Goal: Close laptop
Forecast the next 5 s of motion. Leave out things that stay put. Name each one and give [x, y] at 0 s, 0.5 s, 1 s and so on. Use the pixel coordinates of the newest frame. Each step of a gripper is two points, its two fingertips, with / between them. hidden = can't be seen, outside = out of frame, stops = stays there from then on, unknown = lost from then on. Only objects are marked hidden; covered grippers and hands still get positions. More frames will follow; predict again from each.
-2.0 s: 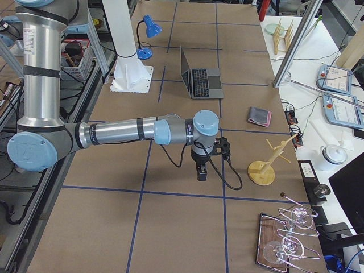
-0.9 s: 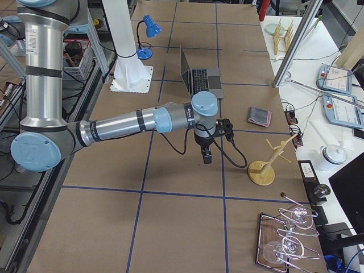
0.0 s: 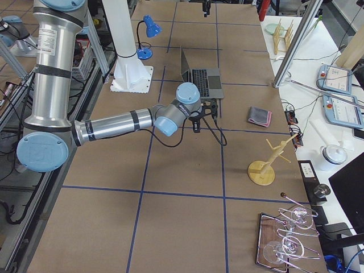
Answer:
robot's left gripper: [208, 17]/[205, 19] [193, 33]/[192, 33] [179, 42]/[179, 42] [171, 52]/[171, 52] [173, 54]/[173, 54] [178, 52]/[178, 52] [182, 50]/[182, 50] [185, 50]/[185, 50] [192, 52]/[192, 52] [198, 53]/[198, 53] [204, 57]/[204, 57]
robot's right gripper: [197, 116]/[198, 129] [186, 106]/[186, 112] [177, 98]/[177, 98] [174, 90]/[174, 90] [176, 83]/[176, 83] [178, 78]/[178, 78] [183, 73]/[183, 73] [189, 73]/[189, 73] [198, 70]/[198, 70] [207, 74]/[207, 74] [214, 79]/[214, 79]

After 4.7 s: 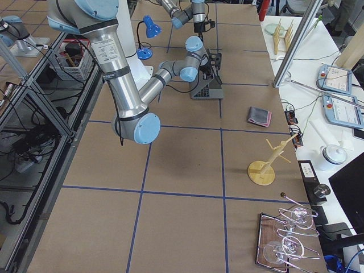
robot's left gripper: [200, 55]/[200, 55] [207, 59]/[207, 59] [212, 66]/[212, 66] [213, 67]/[213, 68] [215, 55]/[216, 58] [217, 26]/[216, 33] [214, 3]/[211, 9] outside stops
robot's right gripper: [210, 76]/[210, 76] [215, 81]/[215, 81] [218, 90]/[218, 90] [219, 93]/[219, 93] [224, 92]/[222, 101] [227, 106]/[228, 119] [219, 142]/[224, 159] [200, 168]/[203, 187] [199, 170]/[202, 190] stops

